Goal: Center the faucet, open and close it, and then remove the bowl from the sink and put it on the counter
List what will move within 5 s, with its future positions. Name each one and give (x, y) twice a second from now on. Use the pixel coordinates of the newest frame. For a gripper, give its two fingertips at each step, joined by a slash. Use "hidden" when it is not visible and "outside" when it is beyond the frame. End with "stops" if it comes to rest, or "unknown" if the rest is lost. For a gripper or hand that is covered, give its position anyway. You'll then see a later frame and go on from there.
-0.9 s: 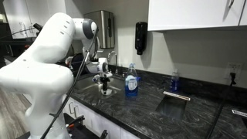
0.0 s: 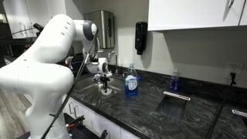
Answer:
small white bowl: (107, 92) (107, 92) (108, 90) (110, 87) (111, 86) (112, 86) (113, 84) (112, 83) (109, 85) (113, 87) (116, 85)
gripper: (106, 92)/(106, 92) (106, 92)/(106, 92) (107, 91)/(107, 91) (109, 87)/(109, 87) (114, 87)/(114, 87) (113, 87)/(113, 86) (110, 84)/(110, 84) (110, 82)/(110, 82) (106, 85)/(106, 85) (111, 88)/(111, 87) (114, 88)/(115, 88)

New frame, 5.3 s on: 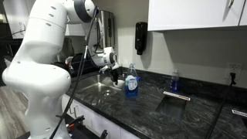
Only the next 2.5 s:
small white bowl: (118, 84) (122, 81) (130, 81) (135, 81) stops
gripper: (117, 84)/(117, 84) (119, 81)/(120, 81) (127, 82)/(127, 81) (132, 83)/(132, 82) (129, 83)/(132, 81) (127, 83)/(133, 78)

